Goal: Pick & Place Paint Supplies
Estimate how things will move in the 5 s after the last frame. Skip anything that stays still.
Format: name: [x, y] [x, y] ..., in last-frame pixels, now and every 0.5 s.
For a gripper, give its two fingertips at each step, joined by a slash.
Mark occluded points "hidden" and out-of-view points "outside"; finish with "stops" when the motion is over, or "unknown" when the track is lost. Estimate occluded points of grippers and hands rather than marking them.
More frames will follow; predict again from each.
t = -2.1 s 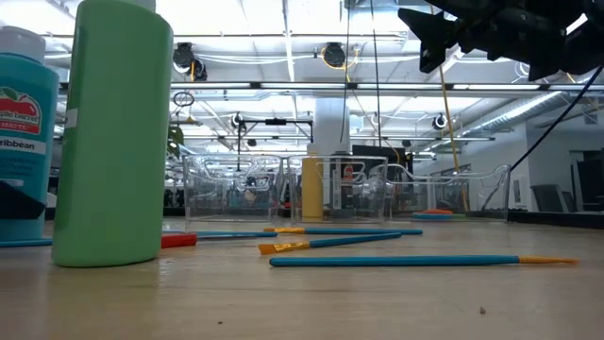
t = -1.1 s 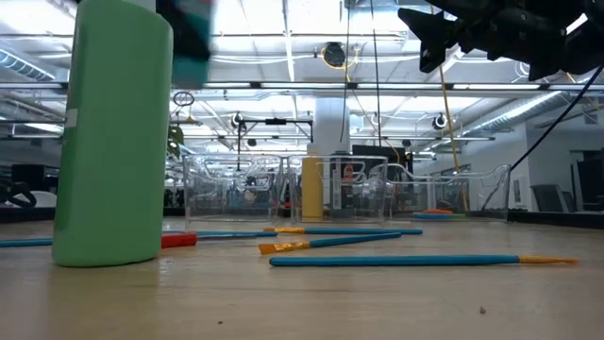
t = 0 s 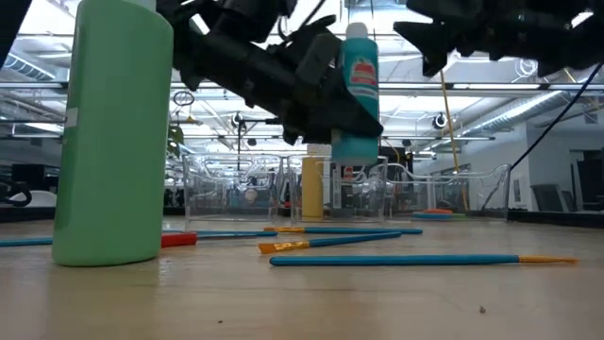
teal paint bottle: [356, 96] [388, 137] [387, 137] [386, 136] [389, 131] [397, 115] [400, 113] [405, 110] hidden hidden hidden
robot's left gripper: [370, 125]/[382, 114] [394, 165]/[408, 159] [393, 165]/[407, 160] [393, 166]/[406, 160] [393, 165]/[408, 157] [381, 108]/[399, 86] [351, 64]/[361, 38] [265, 46]/[266, 19] [238, 58]/[241, 33] [238, 58]/[241, 34] [227, 30]/[223, 2]
robot's right gripper: [407, 6]/[395, 25] [416, 30]/[402, 48] [404, 63]/[393, 81] [400, 73]/[394, 83] [402, 64]/[395, 72] [412, 45]/[404, 54] [415, 42]/[407, 51] [420, 35]/[410, 45] outside outside outside

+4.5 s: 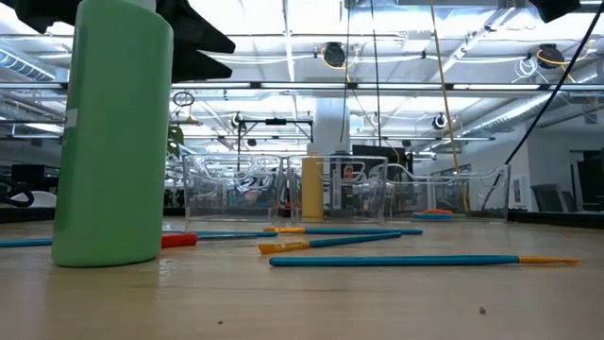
teal paint bottle: hidden hidden [358, 68] [348, 105] [348, 153] [327, 154] [334, 157] [360, 176] stops
robot's left gripper: [238, 58]/[241, 34] [227, 30]/[223, 2] [208, 14]/outside [207, 21]/outside [207, 21]/outside [209, 8]/outside [209, 8]/outside [209, 10]/outside [209, 10]/outside [209, 11]/outside [208, 13]/outside
robot's right gripper: outside outside [371, 7]/[369, 15] [353, 67]/[355, 71] [351, 117]/[353, 119] [332, 109]/[334, 112] [336, 112]/[338, 115] [357, 132]/[359, 134] [358, 138]/[362, 140] [373, 87]/[376, 93] [420, 15]/[409, 33]

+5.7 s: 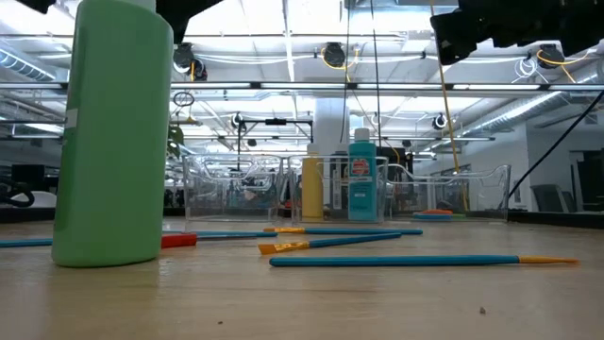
green paint bottle: [114, 127] [114, 127] [114, 127] [114, 127] [117, 127] [152, 122] [267, 91] [325, 61] [322, 72] [325, 75] [348, 38]
robot's left gripper: outside outside outside outside [182, 1]/outside [194, 8]/outside outside outside outside [303, 18]/[315, 6] outside

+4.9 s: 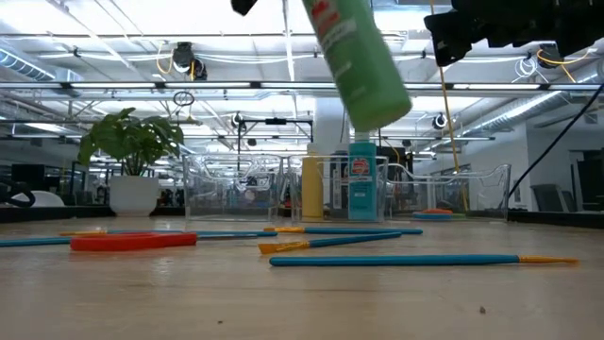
green paint bottle: [355, 43] [318, 18] [292, 34] [273, 78] [253, 123] [249, 143] [247, 152] stops
robot's left gripper: outside outside outside outside [261, 40]/[271, 27] [252, 72]/[266, 63] [249, 86]/[263, 79] stops
robot's right gripper: [451, 5]/[428, 23] [447, 15]/[424, 32] stops

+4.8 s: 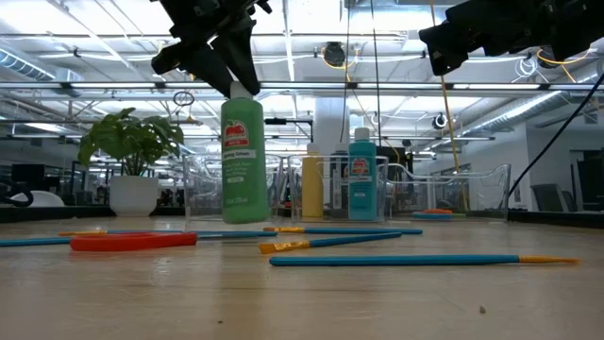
green paint bottle: [243, 155] [243, 155] [241, 155] [239, 155] [238, 156] [244, 150] [279, 125] [314, 101] [332, 71] [338, 37] [322, 61]
robot's left gripper: [249, 87]/[262, 80] [249, 87]/[262, 80] [250, 87]/[262, 80] [251, 86]/[262, 80] [252, 85]/[261, 80] [260, 80]/[267, 76] [294, 49]/[299, 42] [318, 19]/[323, 9] [327, 13]/[334, 4] outside [317, 5]/outside

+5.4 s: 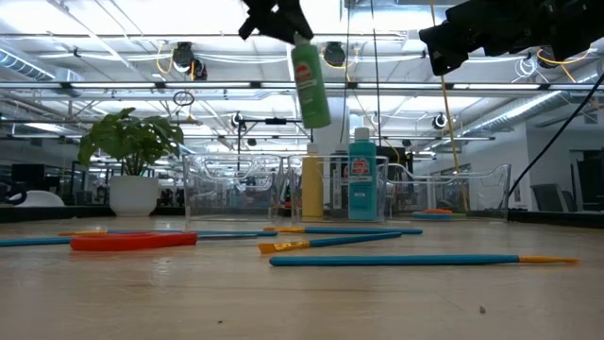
green paint bottle: [310, 81] [311, 117] [313, 153] [317, 172] stops
robot's left gripper: [305, 33]/[313, 27] [307, 73]/[315, 69] [315, 104]/[323, 101] [320, 120]/[328, 118] [320, 124]/[329, 121] [318, 125]/[332, 121] [318, 121]/[332, 117] [316, 87]/[329, 80] [312, 21]/[322, 6] outside [185, 16]/outside

